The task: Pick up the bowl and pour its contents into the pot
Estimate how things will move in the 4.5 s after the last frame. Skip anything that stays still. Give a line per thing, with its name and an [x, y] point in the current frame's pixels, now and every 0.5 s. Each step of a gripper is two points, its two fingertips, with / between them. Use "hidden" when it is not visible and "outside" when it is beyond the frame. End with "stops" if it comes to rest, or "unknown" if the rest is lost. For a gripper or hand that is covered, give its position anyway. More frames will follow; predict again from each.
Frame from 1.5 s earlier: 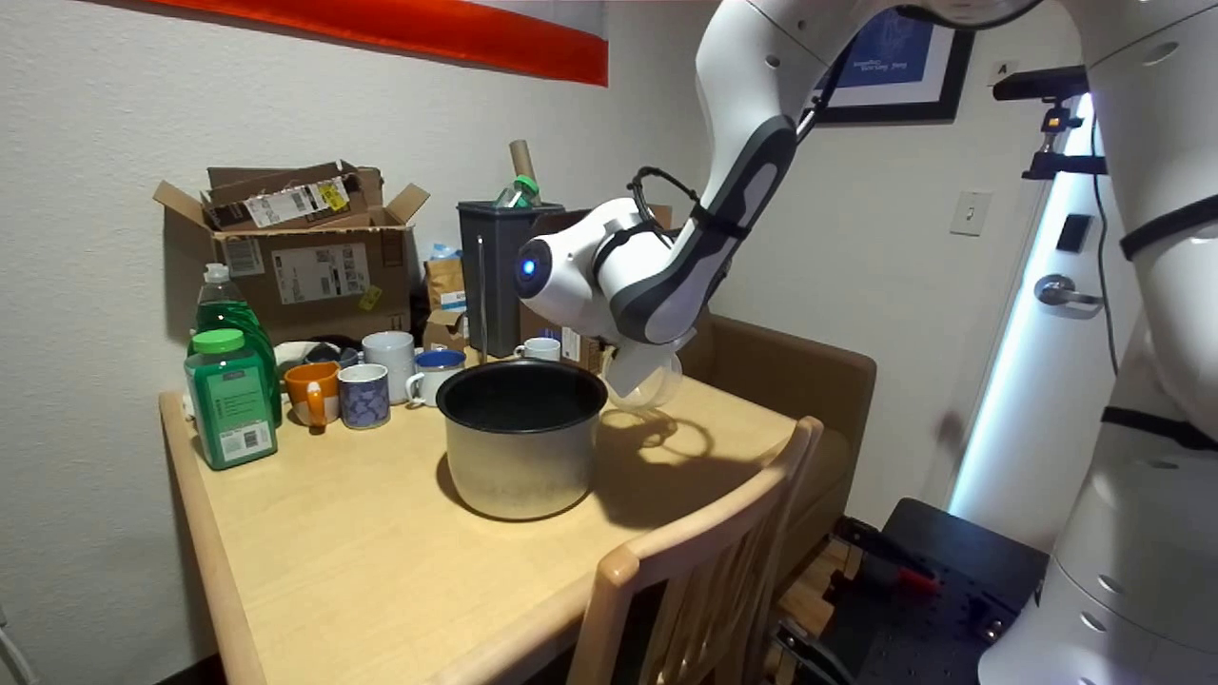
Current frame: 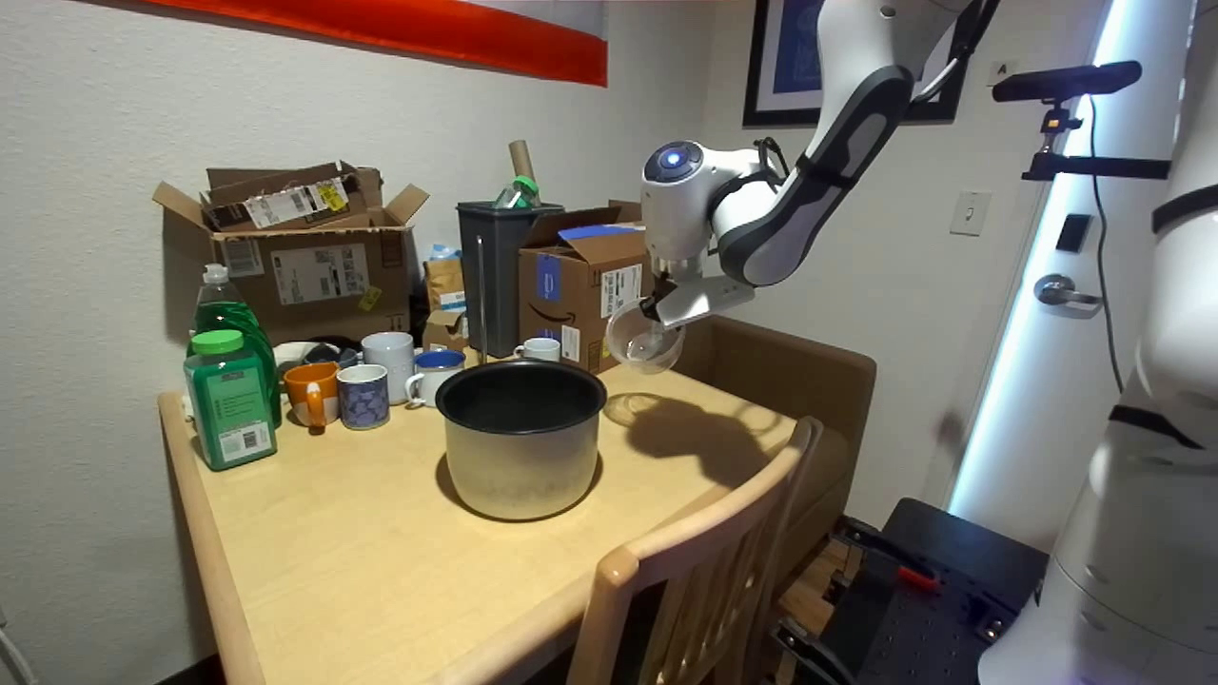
clear plastic bowl: [643, 339] [642, 342] [641, 347] [635, 369] [634, 379] [632, 385] [630, 392] [628, 398] stops
gripper: [678, 326]/[676, 327] [677, 328]/[675, 328] [678, 340]/[675, 340] [671, 364]/[669, 364] [668, 372]/[666, 372] [671, 380]/[668, 380] [665, 388]/[663, 388] [663, 393]/[661, 393] [674, 393]/[653, 393] [694, 377]/[651, 377]

